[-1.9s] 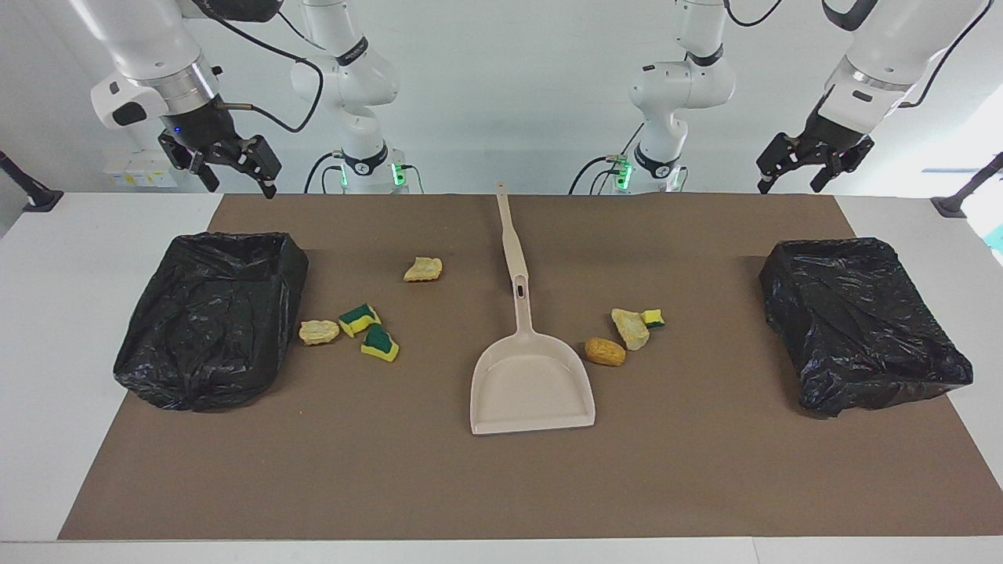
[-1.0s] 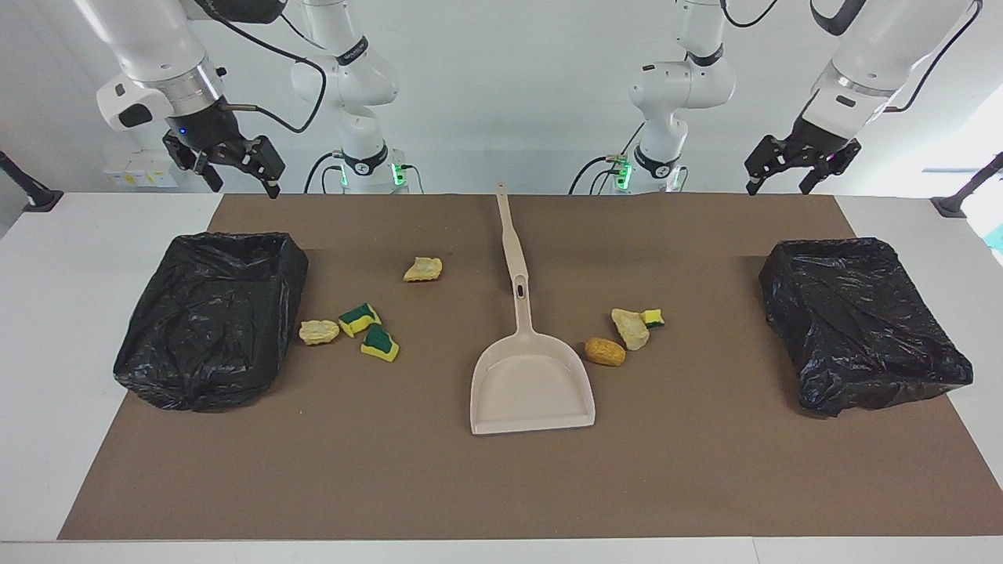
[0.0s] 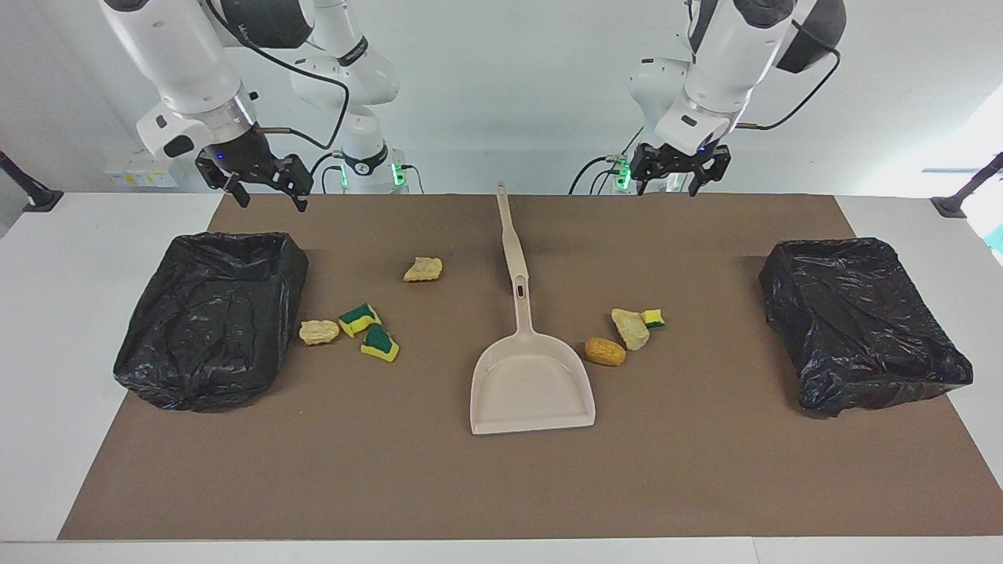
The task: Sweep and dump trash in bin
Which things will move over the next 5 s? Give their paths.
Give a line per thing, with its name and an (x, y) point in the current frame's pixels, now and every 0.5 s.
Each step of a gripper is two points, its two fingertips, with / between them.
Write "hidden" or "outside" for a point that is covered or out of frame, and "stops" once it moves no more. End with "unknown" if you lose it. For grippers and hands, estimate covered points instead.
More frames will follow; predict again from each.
beige hand brush with black bristles: (511, 238) (511, 238) (511, 238) (511, 238) (511, 238) (511, 238) (517, 235) (573, 240) (633, 246) (693, 276) (724, 295)
robot's left gripper: (643, 192)/(691, 193) (565, 190)/(610, 190) (498, 208)/(538, 208) (479, 215)/(516, 213) (478, 218)/(514, 216) (489, 217)/(512, 215) (505, 211)/(516, 210) (553, 189)/(564, 188) (613, 204)/(625, 202) (670, 233)/(682, 230) (705, 253)/(717, 251)
robot's right gripper: (248, 203)/(301, 208) (298, 250)/(351, 250) (367, 286)/(416, 286) (417, 297)/(464, 299) (421, 291)/(466, 296) (420, 291)/(465, 296) (421, 292)/(466, 296) (451, 296)/(496, 297) (502, 302)/(541, 301) (507, 310)/(523, 309) (493, 309)/(509, 308)

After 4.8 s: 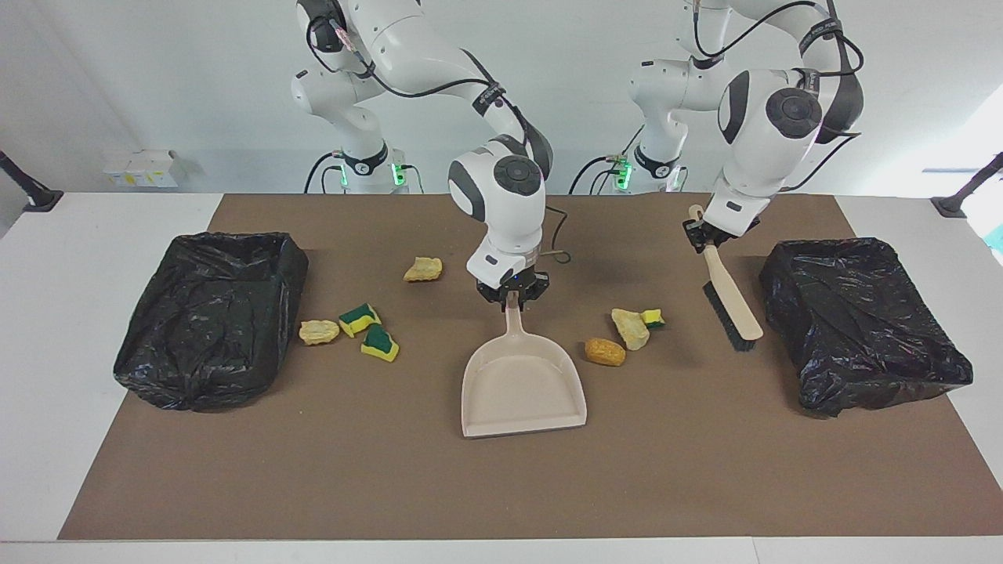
beige dustpan: (522, 379) (505, 374) (510, 357) (505, 340) (496, 329) (496, 322) (507, 318) stops
beige hand brush with black bristles: (726, 293) (719, 299) (711, 301) (708, 304) (704, 310) (683, 318) (649, 321) (612, 316) (572, 302) (540, 289) (542, 280)
orange-brown bread nugget: (605, 351) (605, 351) (605, 351) (605, 351) (605, 351) (605, 351) (605, 354) (590, 362) (563, 359) (534, 350) (519, 347)
pale yellow food wedge: (630, 327) (630, 327) (630, 327) (630, 327) (630, 327) (629, 328) (617, 333) (587, 340) (554, 337) (516, 332) (502, 330)
yellow and green sponge piece: (652, 318) (652, 318) (652, 318) (652, 318) (652, 318) (650, 318) (631, 320) (592, 317) (557, 310) (533, 305) (532, 302)
robot's left gripper: (699, 250)/(712, 248) (694, 258)/(706, 256) (683, 262)/(694, 259) (681, 265)/(692, 262) (676, 272)/(687, 269) (658, 280)/(668, 278) (623, 284)/(634, 282) (590, 282)/(600, 281) (554, 267)/(565, 267) (521, 251)/(531, 251) (521, 248)/(532, 249)
robot's right gripper: (503, 310)/(518, 309) (455, 312)/(469, 305) (444, 317)/(454, 306) (433, 322)/(438, 308) (426, 330)/(428, 316) (430, 323)/(431, 309) (441, 320)/(442, 307) stops

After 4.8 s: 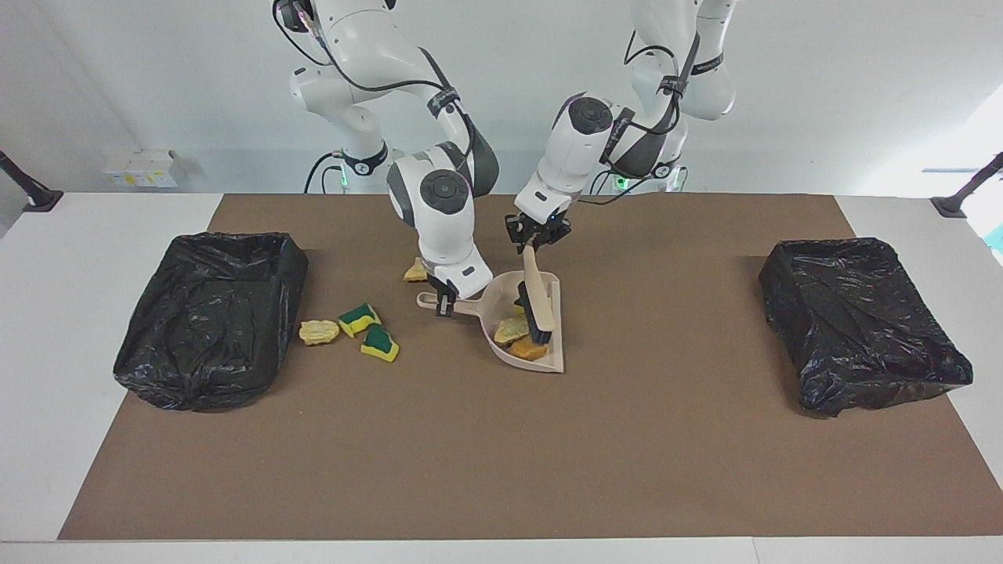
beige dustpan: (514, 320) (488, 320) (484, 318) (495, 315) (496, 314) (495, 314) (494, 315) (494, 315) (493, 315) (488, 316) (467, 320)
beige hand brush with black bristles: (534, 287) (556, 267) (593, 266) (568, 288) (588, 282) (622, 292) (618, 294) (577, 287) (550, 279) (548, 269) (554, 253)
orange-brown bread nugget: (528, 346) (500, 349) (498, 348) (509, 343) (512, 342) (509, 342) (508, 342) (508, 342) (507, 342) (503, 343) (482, 348)
pale yellow food wedge: (511, 329) (485, 332) (483, 331) (493, 328) (496, 326) (493, 326) (492, 326) (492, 326) (491, 326) (488, 327) (467, 332)
yellow and green sponge piece: (527, 304) (542, 299) (581, 302) (594, 324) (606, 324) (605, 322) (592, 319) (561, 313) (518, 301) (491, 294) (474, 298)
robot's left gripper: (519, 252)/(530, 252) (543, 224)/(554, 224) (571, 222)/(582, 221) (549, 249)/(560, 248) (574, 240)/(585, 239) (622, 255)/(632, 252) (603, 257)/(614, 256) (562, 248)/(573, 248) (538, 244)/(548, 245) (538, 237)/(549, 237) (542, 218)/(553, 217)
robot's right gripper: (447, 315)/(449, 303) (415, 318)/(417, 305) (414, 318)/(415, 305) (425, 317)/(426, 303) (429, 315)/(430, 302) (426, 316)/(427, 303) (426, 316)/(427, 303) (426, 316)/(427, 303) (425, 316)/(426, 303) (423, 316)/(424, 303) (401, 317)/(404, 304)

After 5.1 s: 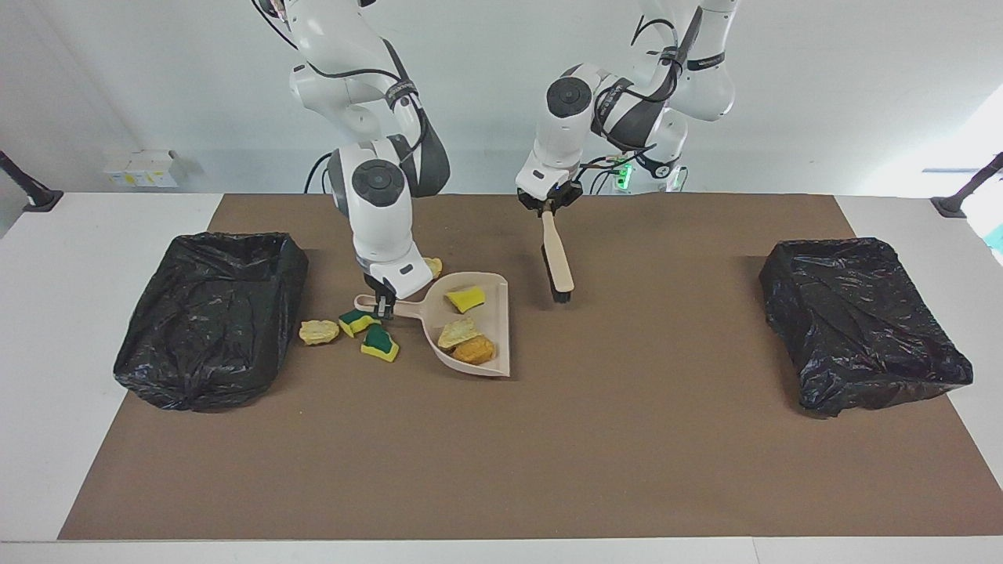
beige dustpan: (458, 321) (406, 332) (329, 349) (237, 306) (180, 275) (170, 266) (149, 261) (139, 254) (138, 252) (138, 253) (129, 251)
orange-brown bread nugget: (473, 349) (413, 363) (323, 383) (230, 339) (185, 310) (210, 314) (232, 333) stops
pale yellow food wedge: (458, 334) (400, 343) (314, 358) (220, 314) (175, 285) (202, 286) (220, 296) stops
yellow and green sponge piece: (465, 299) (417, 307) (349, 324) (261, 284) (209, 256) (206, 253) (193, 254) (186, 249) (190, 248) (192, 251) (186, 264)
robot's left gripper: (540, 216)/(551, 215) (533, 220)/(543, 220) (533, 223)/(544, 223) (529, 225)/(548, 224) (523, 225)/(559, 223) (553, 241)/(591, 236) (616, 234)/(655, 231) (665, 238)/(703, 235) (720, 238)/(761, 239) (760, 229)/(808, 231) (765, 198)/(815, 198)
robot's right gripper: (389, 318)/(391, 305) (328, 321)/(333, 307) (244, 323)/(254, 309) (117, 276)/(133, 264) (79, 225)/(92, 212) (82, 218)/(94, 205) (56, 210)/(67, 197) (40, 200)/(50, 186) (47, 209)/(56, 194) (46, 209)/(53, 194) (35, 209)/(39, 193)

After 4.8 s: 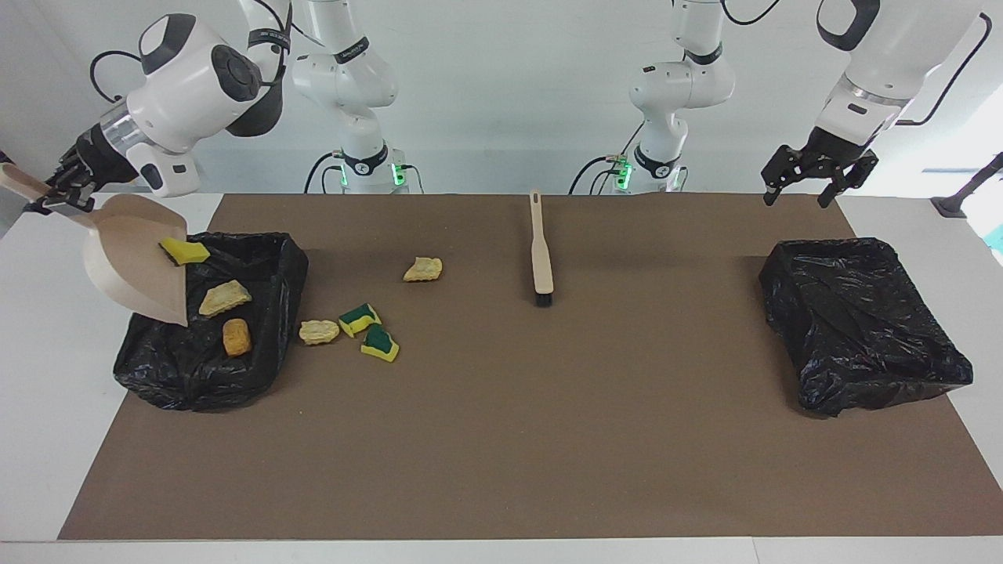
beige dustpan: (127, 251) (133, 252) (169, 257) (265, 260) (340, 291) (379, 329) (429, 346) (483, 362) (527, 390) stops
yellow and green sponge piece: (183, 251) (193, 291) stops
robot's left gripper: (771, 204)/(822, 205) (758, 197)/(809, 196) (758, 179)/(810, 178) stops
robot's right gripper: (39, 209)/(44, 193) (46, 214)/(49, 198) (72, 214)/(79, 200) (178, 228)/(188, 215) (264, 239)/(276, 229) (327, 263)/(343, 257) (405, 271)/(421, 268) (473, 289)/(488, 288) (518, 318)/(534, 318) (503, 313)/(547, 313) (490, 269)/(536, 268)

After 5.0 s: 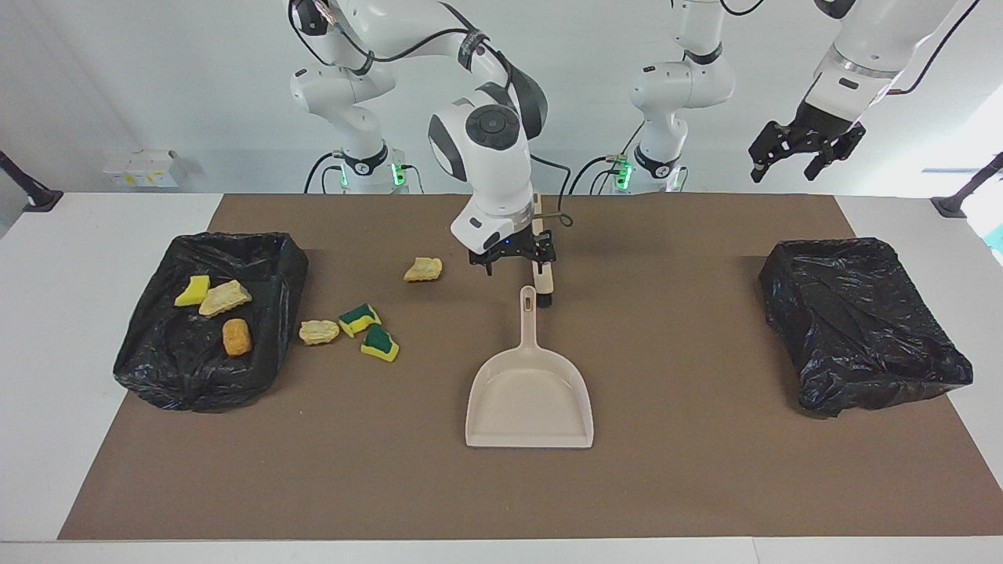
beige hand brush with black bristles: (541, 257) (541, 257) (541, 257) (541, 257) (541, 257) (541, 256) (512, 251) (468, 248) (394, 269) (328, 291) (296, 308)
robot's left gripper: (758, 179)/(808, 176) (758, 179)/(808, 176) (760, 194)/(812, 192) (713, 237)/(764, 236) (681, 252)/(732, 252) (632, 259)/(683, 261) (581, 290)/(630, 293) (550, 318)/(597, 320) (524, 318)/(570, 323) (504, 317)/(547, 322) (507, 314)/(544, 318)
robot's right gripper: (491, 272)/(537, 270) (497, 233)/(540, 229) (519, 230)/(558, 227) (527, 227)/(554, 225) (527, 225)/(547, 224) (526, 221)/(541, 221) (521, 216)/(532, 216) (477, 202)/(488, 205) (412, 221)/(423, 225) (336, 242)/(348, 244) (294, 264)/(307, 265)

